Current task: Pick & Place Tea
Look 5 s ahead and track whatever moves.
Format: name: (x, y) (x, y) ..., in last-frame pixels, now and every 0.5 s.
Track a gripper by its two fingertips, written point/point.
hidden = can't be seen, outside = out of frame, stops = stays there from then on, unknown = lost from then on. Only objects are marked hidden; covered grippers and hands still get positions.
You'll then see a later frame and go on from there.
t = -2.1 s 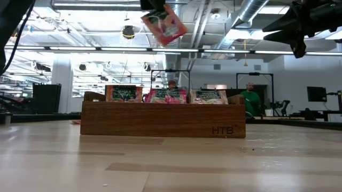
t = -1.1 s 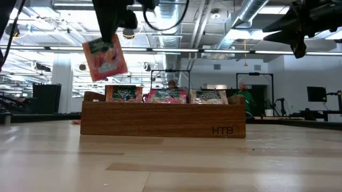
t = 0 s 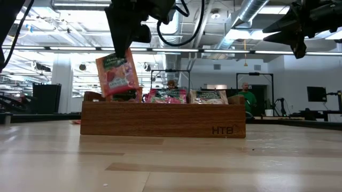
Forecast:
orange peach tea packet: (117, 73) (118, 78) (118, 88) (121, 95) (123, 97) (122, 106) stops
robot's left gripper: (116, 56)/(116, 56) (117, 62)/(117, 62) (117, 72)/(117, 72) (120, 78)/(120, 78) (126, 80)/(126, 80) (127, 81)/(125, 80) (131, 64)/(128, 62) (122, 32)/(121, 28) (115, 43)/(116, 42) (117, 50)/(120, 49) (86, 91)/(90, 91)

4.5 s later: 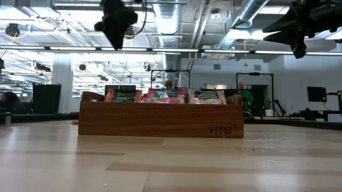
robot's left gripper: (117, 50)/(120, 49) (86, 91)/(90, 91) (87, 105)/(90, 104) (79, 117)/(83, 116) (79, 118)/(82, 118) (77, 121)/(81, 120) (77, 122)/(81, 122) (79, 122)/(83, 122) stops

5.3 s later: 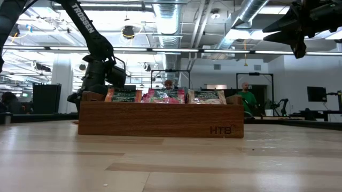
orange peach tea packet: (84, 122) (86, 111) (101, 91) (118, 72) (118, 59) (110, 46) (125, 56) (124, 65) (123, 74) (121, 83) (120, 92)
robot's left gripper: (80, 121)/(80, 121) (82, 108)/(82, 108) (99, 83)/(99, 83) (118, 60)/(118, 60) (116, 46)/(116, 46) (108, 33)/(108, 33) (121, 40)/(121, 40) (123, 49)/(123, 49) (123, 50)/(123, 50) (121, 62)/(121, 62) (116, 73)/(116, 73)

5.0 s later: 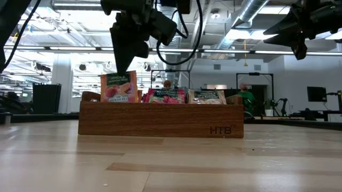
orange peach tea packet: (120, 92) (121, 92) (122, 91) (122, 100) (122, 107) stops
robot's left gripper: (116, 73)/(116, 73) (127, 75)/(127, 75) (129, 75)/(129, 75) (128, 75)/(128, 74) (114, 74)/(112, 71) (123, 72)/(123, 73) (126, 81)/(128, 82) (126, 98)/(128, 98) (121, 108)/(122, 108) (121, 109)/(121, 108) (109, 114)/(109, 114)

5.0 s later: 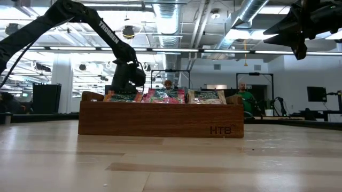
orange peach tea packet: hidden hidden hidden hidden hidden hidden (140, 87) (150, 62) (151, 42) (116, 49) (116, 62)
robot's left gripper: (109, 114)/(109, 114) (114, 117)/(114, 117) (115, 121)/(115, 121) (113, 123)/(113, 123) (113, 118)/(113, 118) (124, 99)/(124, 99) (138, 84)/(138, 84) (150, 49)/(150, 49) (147, 32)/(147, 32) (109, 37)/(109, 37) (115, 45)/(115, 45)

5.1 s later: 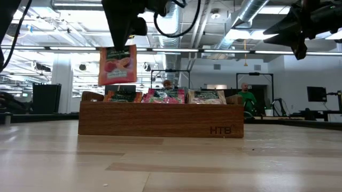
orange peach tea packet: (118, 65) (120, 72) (123, 78) (123, 91) (119, 89) (120, 88) (119, 87) stops
robot's left gripper: (115, 50)/(115, 50) (117, 56)/(117, 56) (120, 60)/(120, 60) (115, 75)/(115, 75) (109, 73)/(109, 73) (114, 73)/(114, 73) (112, 73)/(112, 73) (109, 73)/(109, 73) (111, 73)/(111, 73) stops

